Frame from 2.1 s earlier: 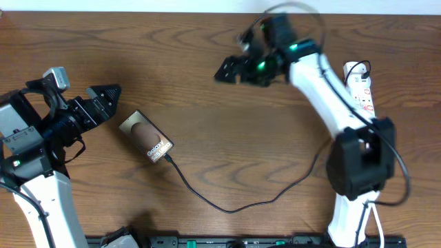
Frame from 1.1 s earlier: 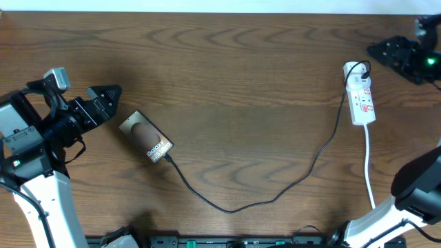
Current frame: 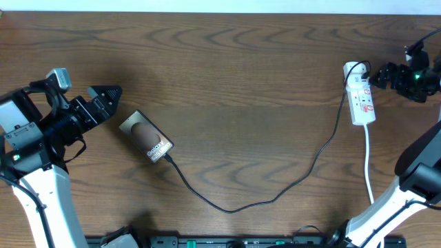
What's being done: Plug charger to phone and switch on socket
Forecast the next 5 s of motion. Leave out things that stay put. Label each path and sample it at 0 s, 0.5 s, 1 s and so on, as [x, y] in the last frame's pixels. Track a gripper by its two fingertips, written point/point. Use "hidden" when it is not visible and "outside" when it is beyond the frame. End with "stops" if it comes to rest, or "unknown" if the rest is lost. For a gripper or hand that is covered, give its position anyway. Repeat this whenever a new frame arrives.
robot's right gripper: [370, 81]/[398, 91] [362, 82]/[386, 90] [351, 84]/[372, 91] [347, 83]/[367, 89] [346, 81]/[366, 89] [345, 82]/[366, 90] [344, 82]/[365, 90] [349, 81]/[372, 92] [373, 67]/[401, 79] [390, 62]/[422, 80] [408, 47]/outside

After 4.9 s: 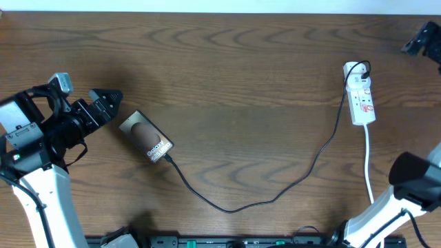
robot's left gripper: [98, 108]/[121, 93] [97, 108]/[120, 93] [97, 108]/[120, 93] [108, 116]/[143, 107] [102, 125]/[142, 125] [110, 137]/[148, 137] [112, 143]/[149, 142] stops
robot's right gripper: [407, 47]/outside [408, 47]/outside [408, 47]/outside [408, 47]/outside [408, 47]/outside [408, 47]/outside [408, 47]/outside [408, 47]/outside [408, 47]/outside [409, 45]/outside [380, 37]/[415, 54]

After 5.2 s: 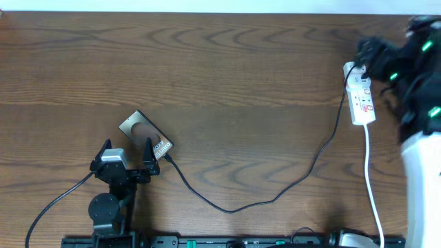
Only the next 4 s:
robot's right gripper: [356, 42]/[392, 54] [326, 92]/[362, 98] [323, 131]/[356, 136] [320, 141]/[355, 146] [325, 138]/[361, 142] stops

